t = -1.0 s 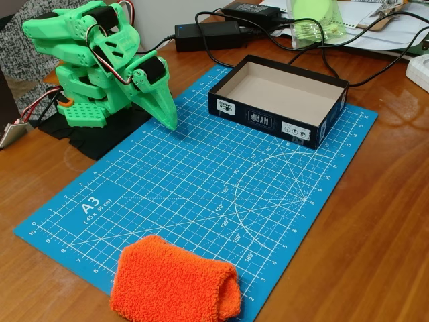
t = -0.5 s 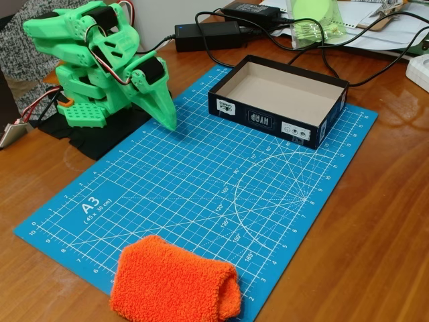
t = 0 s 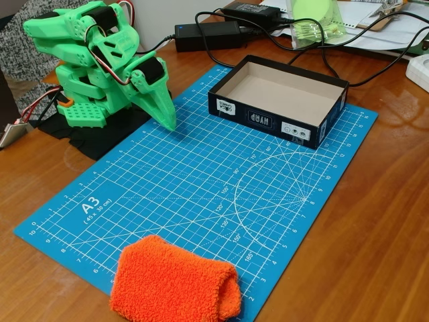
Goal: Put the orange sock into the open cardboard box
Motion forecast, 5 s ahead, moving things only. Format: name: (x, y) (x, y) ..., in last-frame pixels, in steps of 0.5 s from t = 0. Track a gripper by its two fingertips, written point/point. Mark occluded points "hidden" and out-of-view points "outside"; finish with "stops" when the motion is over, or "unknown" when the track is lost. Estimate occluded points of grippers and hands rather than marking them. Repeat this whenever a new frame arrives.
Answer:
orange sock: (174, 282) (174, 282) (174, 282) (174, 282) (174, 282) (174, 282) (169, 302) (204, 287) (254, 157) (266, 72) (259, 58)
gripper: (175, 129)/(175, 129) (181, 123)/(181, 123) (182, 167)/(183, 167) (129, 242)/(143, 234) (127, 239)/(174, 207) (123, 287)/(183, 258) (148, 314)/(167, 303) (162, 321)/(165, 320) (274, 153)/(277, 151) (259, 46)/(260, 44) (255, 61)/(256, 59)

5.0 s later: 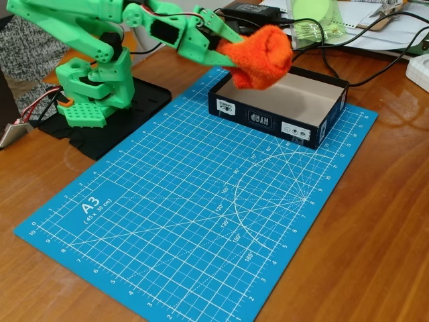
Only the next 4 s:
orange sock: (259, 58) (272, 59) (279, 69) (279, 82) stops
gripper: (255, 61)/(256, 59) (276, 52)/(277, 50) (270, 58)/(291, 36) (270, 65)/(282, 54) (196, 102)/(196, 102) (174, 116)/(174, 116) (172, 122)/(172, 122) stops

